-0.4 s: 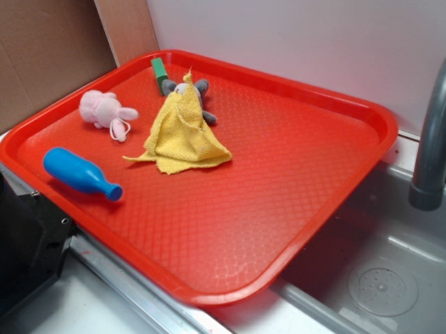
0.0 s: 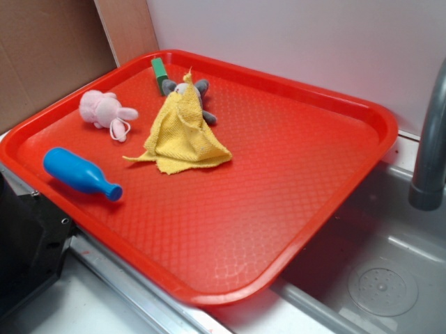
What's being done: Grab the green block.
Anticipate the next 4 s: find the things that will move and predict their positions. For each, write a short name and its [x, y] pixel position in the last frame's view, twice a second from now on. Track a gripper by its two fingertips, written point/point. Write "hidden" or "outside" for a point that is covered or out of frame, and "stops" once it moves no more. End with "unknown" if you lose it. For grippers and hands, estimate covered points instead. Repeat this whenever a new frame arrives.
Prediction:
green block: [160, 76] [160, 76] [160, 76] [160, 76] [161, 76] [161, 76] [161, 76] [154, 69] [139, 50]
robot's right gripper: outside outside [65, 17]/[118, 5] [102, 38]/[152, 23] [120, 62]/[165, 48] [132, 77]/[174, 65] [147, 78]/[173, 70] [150, 81]/[171, 75] [135, 49]/[158, 46]

